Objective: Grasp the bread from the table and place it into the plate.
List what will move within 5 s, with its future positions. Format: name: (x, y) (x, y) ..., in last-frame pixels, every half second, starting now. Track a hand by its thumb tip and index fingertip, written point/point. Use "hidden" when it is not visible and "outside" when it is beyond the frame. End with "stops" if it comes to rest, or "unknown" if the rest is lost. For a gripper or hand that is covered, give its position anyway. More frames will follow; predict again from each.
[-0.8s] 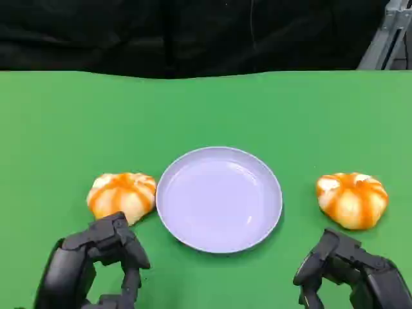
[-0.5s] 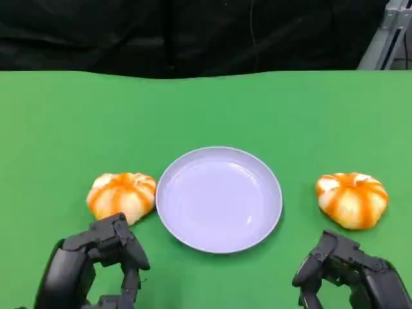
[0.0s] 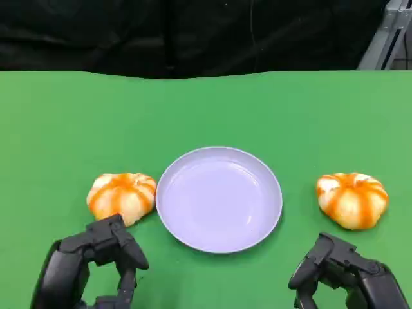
orange striped bread bun: (122, 200) (122, 200) (122, 200) (122, 200) (122, 200) (122, 200) (112, 187) (102, 175) (157, 174) (204, 174) (222, 184)
left robot hand: (129, 267)/(146, 267) (125, 255)/(138, 203) (132, 224)/(133, 141) (131, 214)/(133, 138) (122, 210)/(136, 147) (118, 207)/(137, 162) (108, 205)/(123, 160) (98, 203)/(109, 157) (152, 202)/(162, 155) (196, 202)/(205, 154) (199, 203)/(213, 159)
right robot hand: (303, 292)/(290, 286) (302, 290)/(290, 285) (297, 293)/(283, 286) (294, 290)/(281, 286) (294, 291)/(279, 287) (294, 292)/(280, 288) (293, 291)/(279, 287) (292, 290)/(277, 286) (291, 292)/(276, 287) stops

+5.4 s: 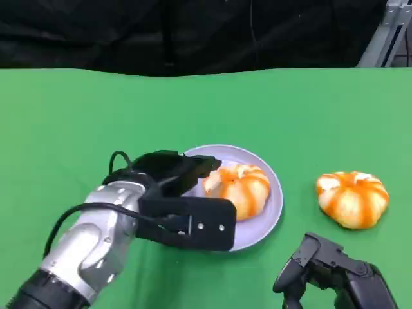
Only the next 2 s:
left robot hand: (202, 203)/(220, 163) (182, 203)/(193, 156) (140, 210)/(163, 207) (112, 258)/(132, 258) (117, 265)/(133, 265)
right robot hand: (290, 295)/(275, 290) (291, 293)/(276, 288) (293, 292)/(279, 286) (298, 295)/(284, 290) (299, 298)/(285, 294)

